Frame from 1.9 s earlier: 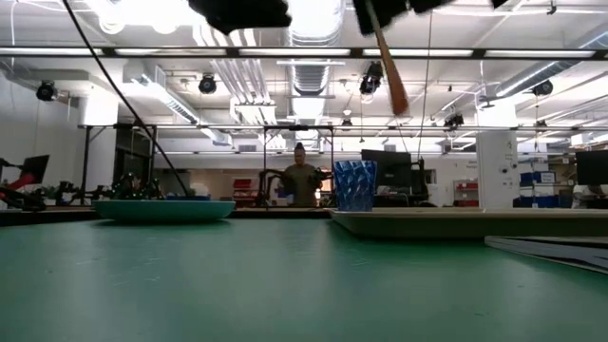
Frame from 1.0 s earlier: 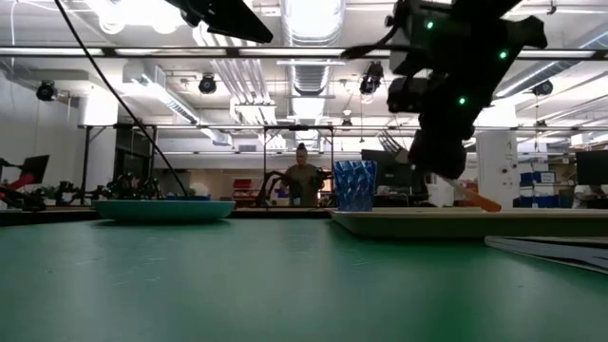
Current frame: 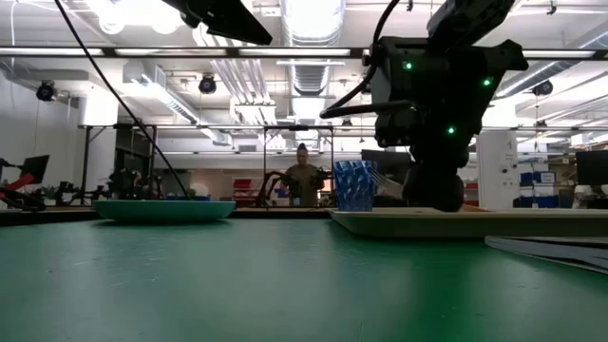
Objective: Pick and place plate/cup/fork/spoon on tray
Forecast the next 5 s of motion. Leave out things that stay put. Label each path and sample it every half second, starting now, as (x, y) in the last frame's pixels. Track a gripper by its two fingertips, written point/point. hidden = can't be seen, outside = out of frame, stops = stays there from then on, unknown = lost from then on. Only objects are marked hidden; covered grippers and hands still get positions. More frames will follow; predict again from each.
robot's right gripper: (418, 198)/(418, 198) (420, 203)/(420, 203) (423, 199)/(423, 191) (430, 172)/(431, 172) (434, 209)/(436, 209) (423, 216)/(425, 215) (423, 223)/(424, 223) (426, 213)/(426, 213) (438, 201)/(437, 201) (443, 215)/(443, 215) (449, 224)/(449, 224)

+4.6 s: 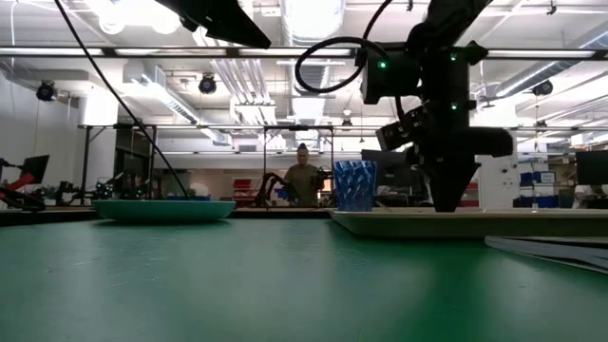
robot's left gripper: (261, 42)/(267, 42) (261, 42)/(267, 42) (261, 42)/(267, 42) (261, 42)/(267, 42) (259, 49)/(265, 49) (259, 52)/(264, 52) (258, 58)/(265, 57) (247, 85)/(255, 85) (216, 159)/(223, 160) (198, 191)/(204, 193) (188, 191)/(197, 198)
robot's right gripper: (445, 216)/(445, 216) (448, 224)/(448, 224) (448, 225)/(447, 224) (441, 201)/(436, 200) (414, 136)/(411, 139) (409, 77)/(408, 79) (420, 90)/(420, 90) (428, 105)/(428, 105) stops

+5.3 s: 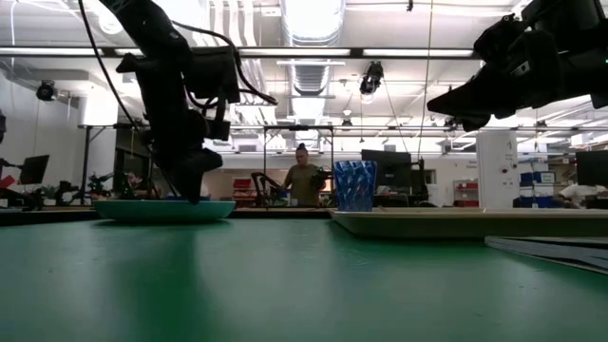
teal plate: (164, 210) (164, 210) (164, 210) (164, 210) (167, 207) (165, 194) (183, 150) (211, 100) (238, 70) (249, 64) (256, 64)
robot's left gripper: (188, 194)/(197, 201) (196, 199)/(206, 205) (201, 199)/(212, 204) (195, 214)/(205, 220) (198, 216)/(200, 217) (207, 180)/(207, 180) (212, 125)/(212, 125) (230, 61)/(230, 61) (232, 18)/(232, 18) (230, 10)/(230, 10) (233, 6)/(233, 6)
robot's right gripper: (428, 105)/(428, 105) (428, 105)/(428, 105) (433, 116)/(433, 116) (433, 116)/(433, 116) (433, 115)/(433, 115) (433, 116)/(433, 116) (434, 117)/(434, 117) (435, 123)/(435, 123) stops

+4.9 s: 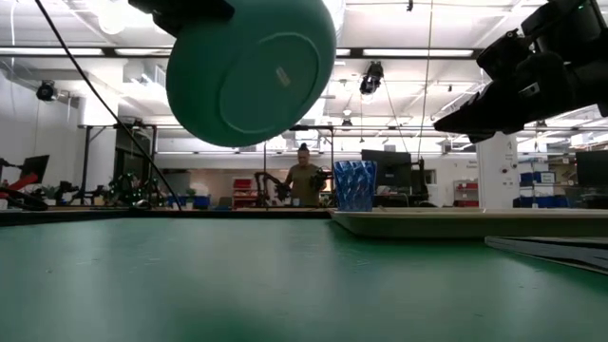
teal plate: (252, 64) (269, 64) (278, 68) (274, 72) (274, 74) (276, 73) (287, 78) (304, 85) (349, 87) (424, 104) (455, 136)
robot's left gripper: (233, 10)/(233, 10) (241, 0)/(241, 0) (242, 1)/(242, 1) outside (240, 3)/(240, 3) (241, 5)/(241, 5) (245, 13)/(243, 8) (247, 10)/outside outside stops
robot's right gripper: (436, 125)/(435, 126) (425, 83)/(419, 90) (423, 30)/(412, 40) (387, 16)/(375, 29) (373, 11)/(355, 28) (367, 9)/(347, 27) (366, 20)/(364, 21) (370, 29)/(369, 30) (403, 27)/(402, 28) (454, 61)/(453, 62) (468, 120)/(467, 120)

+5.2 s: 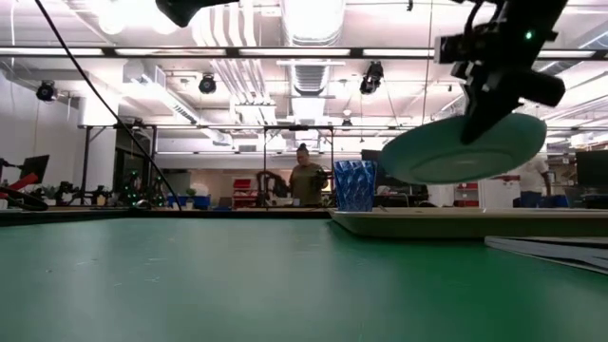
teal plate: (463, 149) (461, 160) (462, 172) (460, 185) (455, 192) (450, 195) (448, 196) (447, 197) (447, 197) (445, 200) (442, 206)
robot's right gripper: (465, 139)/(465, 139) (464, 159)/(464, 159) (457, 174)/(457, 173) (445, 187)/(445, 186) (444, 203)/(444, 202) (436, 203)/(436, 203) (432, 203)/(432, 203) (431, 203)/(431, 202) (431, 204)/(431, 204) (430, 207)/(430, 205) (430, 210)/(430, 203)

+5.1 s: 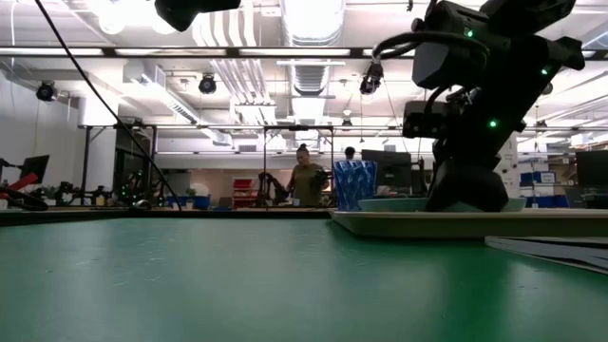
robot's left gripper: outside outside (244, 7)/outside (245, 7)/outside (245, 12)/outside stops
robot's right gripper: (430, 209)/(430, 202) (420, 174)/(418, 172) (371, 136)/(371, 135) (364, 131)/(364, 130) (364, 130)/(364, 129) (364, 130)/(364, 129) (364, 130)/(364, 130) (362, 132)/(362, 132) (337, 117)/(337, 117) (348, 182)/(348, 182) (357, 198)/(357, 198)

